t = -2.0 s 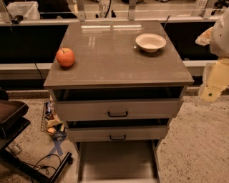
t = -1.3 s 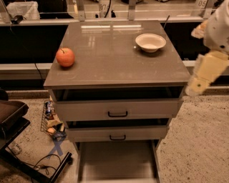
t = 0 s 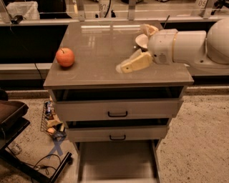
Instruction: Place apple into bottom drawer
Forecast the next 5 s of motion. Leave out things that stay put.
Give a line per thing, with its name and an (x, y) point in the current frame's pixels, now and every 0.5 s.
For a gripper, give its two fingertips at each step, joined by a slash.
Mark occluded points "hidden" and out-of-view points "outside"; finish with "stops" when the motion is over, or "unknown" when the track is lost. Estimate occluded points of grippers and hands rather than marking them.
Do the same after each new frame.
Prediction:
red apple: (65, 57) (65, 57) (65, 57) (65, 57) (65, 57) (65, 57) (65, 57) (63, 58) (59, 59) (58, 59) (58, 56)
robot gripper: (118, 69)/(142, 27) (116, 69)/(139, 25) (107, 64)/(130, 24) (90, 58)/(113, 24) (70, 58)/(93, 27) (58, 62)/(79, 32) (52, 69)/(72, 41) (51, 70)/(65, 48) (51, 66)/(61, 50) (50, 66)/(60, 51) (50, 63)/(60, 48)

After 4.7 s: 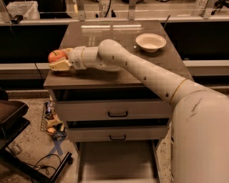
red apple: (58, 59) (58, 55) (66, 61) (78, 72) (100, 100) (121, 129) (128, 136) (131, 139) (131, 140) (135, 147) (140, 154)
robot gripper: (50, 66)/(60, 51) (50, 62)/(61, 46) (57, 69)/(69, 51) (69, 82)/(81, 61) (91, 110)/(103, 90) (113, 137)/(123, 120) (121, 144)/(129, 128) (125, 146)/(133, 131) (125, 147)/(133, 132) (130, 155)/(136, 139) (135, 162)/(139, 147)

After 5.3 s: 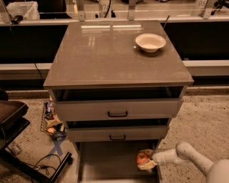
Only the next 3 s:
red apple: (142, 158) (135, 161) (118, 165) (107, 167) (103, 167) stops
robot gripper: (139, 167)/(141, 152) (132, 169)/(133, 154) (115, 174)/(115, 158) (104, 176)/(104, 160) (100, 176)/(100, 160) stops

